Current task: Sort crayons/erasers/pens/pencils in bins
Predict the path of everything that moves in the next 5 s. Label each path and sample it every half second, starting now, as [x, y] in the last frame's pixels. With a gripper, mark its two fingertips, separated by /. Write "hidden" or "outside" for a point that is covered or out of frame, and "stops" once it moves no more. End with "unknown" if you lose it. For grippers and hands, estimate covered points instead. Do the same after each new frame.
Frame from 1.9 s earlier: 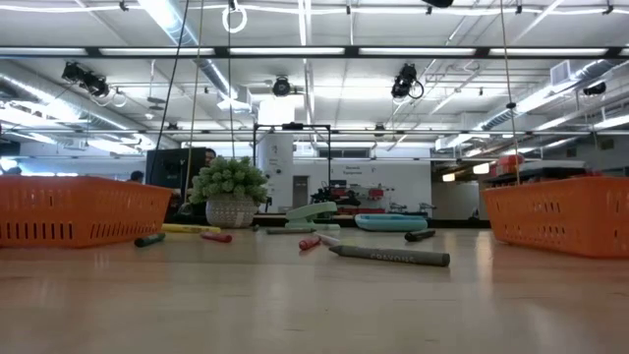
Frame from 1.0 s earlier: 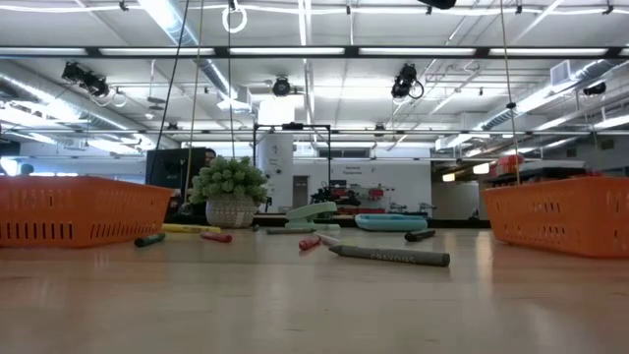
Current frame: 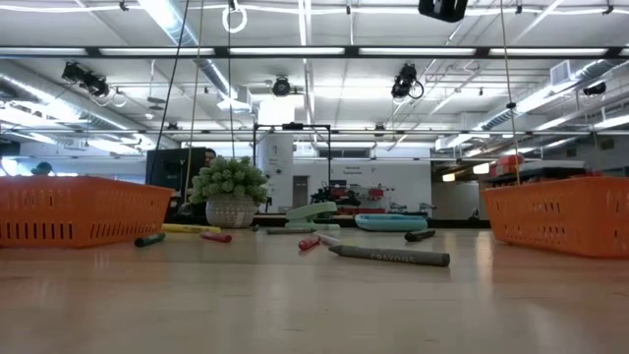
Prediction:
robot's left gripper: outside outside outside outside outside outside outside outside outside outside [197, 24]/[195, 17]

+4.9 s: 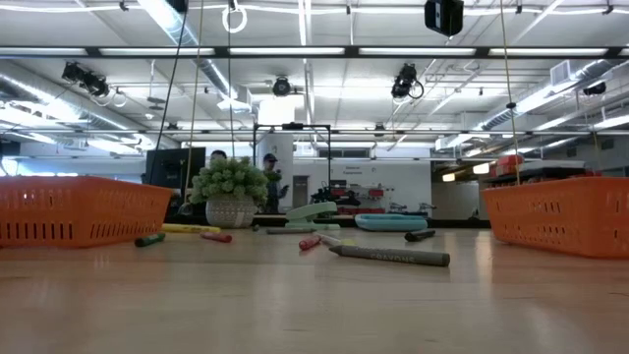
yellow utility knife: [188, 229] [188, 229] [188, 229] [188, 229] [188, 229] [188, 229] [188, 229] [188, 229] [186, 229] [192, 229] [204, 229]
robot's left gripper: [184, 13]/[182, 4] [207, 91]/[198, 88] [192, 186]/[178, 188] [176, 205]/[162, 207] [184, 201]/[170, 202] [190, 215]/[180, 215] [189, 223]/[180, 224] [194, 227]/[183, 229] [188, 234]/[180, 235] [186, 229]/[182, 230] [208, 189]/[208, 189]
robot's right gripper: outside outside outside outside outside outside outside/[375, 1] stops

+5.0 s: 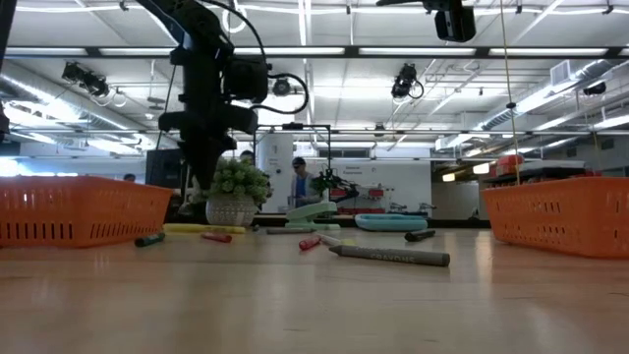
yellow utility knife: [204, 229] [204, 229] [203, 229] [202, 229] [202, 229] [204, 229] [186, 200] [167, 161] [140, 136] [82, 146] hidden
robot's left gripper: [208, 189]/[208, 189] [176, 219]/[166, 219] [202, 211]/[191, 213] [199, 225]/[186, 227] [193, 233]/[184, 234] [181, 232]/[178, 232] [153, 206]/[149, 205] [148, 162]/[150, 159] [121, 134]/[125, 129] [67, 144]/[71, 142] [47, 188]/[53, 186]
robot's right gripper: outside/[377, 5] outside/[377, 5] outside/[377, 5] outside/[377, 5] outside/[377, 5] outside/[377, 5] outside/[377, 5] outside/[376, 5] outside/[378, 6] outside/[386, 14] outside/[386, 14]

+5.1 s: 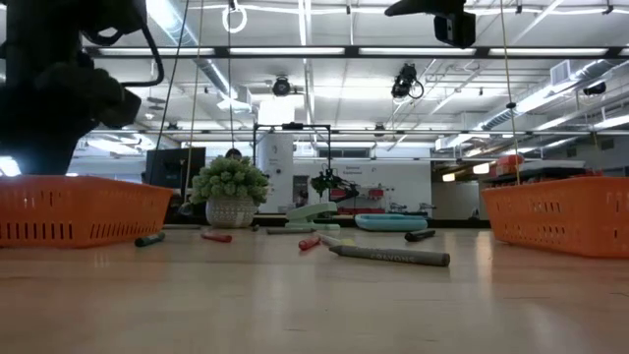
white pen with yellow cap: [332, 241] [332, 241] [332, 241] [332, 241] [332, 241] [332, 241] [332, 241] [332, 241] [329, 241] [333, 175] [364, 210]
red crayon: [311, 243] [311, 243] [311, 243] [311, 243] [311, 243] [311, 243] [311, 243] [311, 243] [294, 243] [285, 243] [267, 243]
robot's left gripper: [45, 197]/[52, 195] [42, 217]/[49, 215] [47, 214]/[58, 209] [74, 156]/[80, 148] [134, 69]/[137, 60] [173, 21]/[174, 10] [174, 7]/outside [170, 0]/outside outside outside outside
robot's right gripper: outside/[385, 15] outside/[383, 23] [373, 7]/[381, 29] [381, 25]/[390, 47] [354, 83]/[369, 104] [351, 169]/[376, 182] [326, 227]/[355, 236] [336, 245]/[358, 251] [349, 245]/[354, 246] [354, 151]/[358, 154] [355, 64]/[358, 67]

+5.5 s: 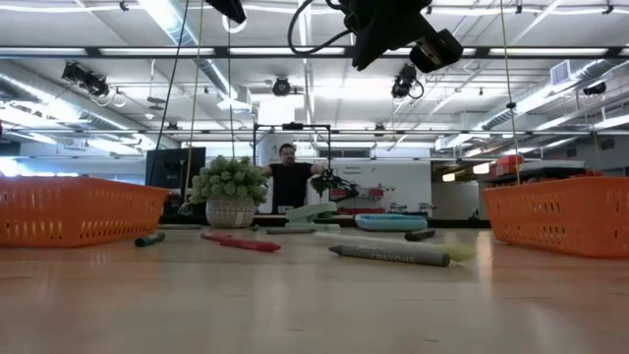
white pen with yellow cap: [395, 246] [381, 251] [381, 251] [381, 251] [383, 250] [385, 250] [387, 234] [380, 133] [354, 37] [318, 4] [307, 4]
red crayon: [250, 244] [210, 247] [181, 249] stops
robot's left gripper: [242, 21]/[235, 17] [238, 23]/[232, 19] [225, 13]/[221, 8] [213, 1]/outside [212, 2]/outside [209, 4]/outside [209, 4]/outside [211, 2]/outside outside outside outside
robot's right gripper: [357, 65]/[360, 67] [370, 111]/[384, 122] [349, 186]/[370, 200] [380, 233]/[400, 237] [378, 252]/[392, 254] [392, 270]/[401, 270] [392, 267]/[399, 267] [374, 135]/[380, 139] outside outside outside

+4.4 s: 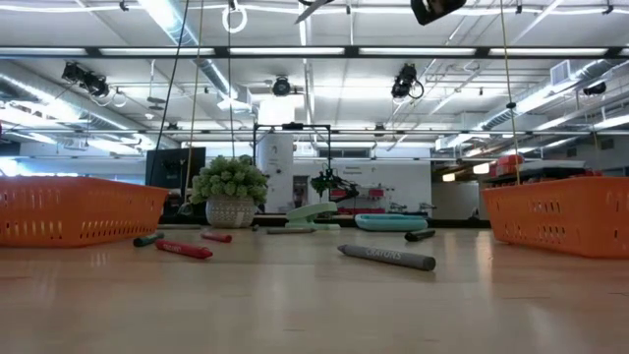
white pen with yellow cap: [319, 4] [311, 4] [293, 2] [293, 1] [285, 7] [259, 3] hidden hidden hidden hidden hidden
robot's left gripper: outside outside outside/[306, 4] outside/[312, 1] [310, 2]/[308, 3] outside outside outside outside outside outside

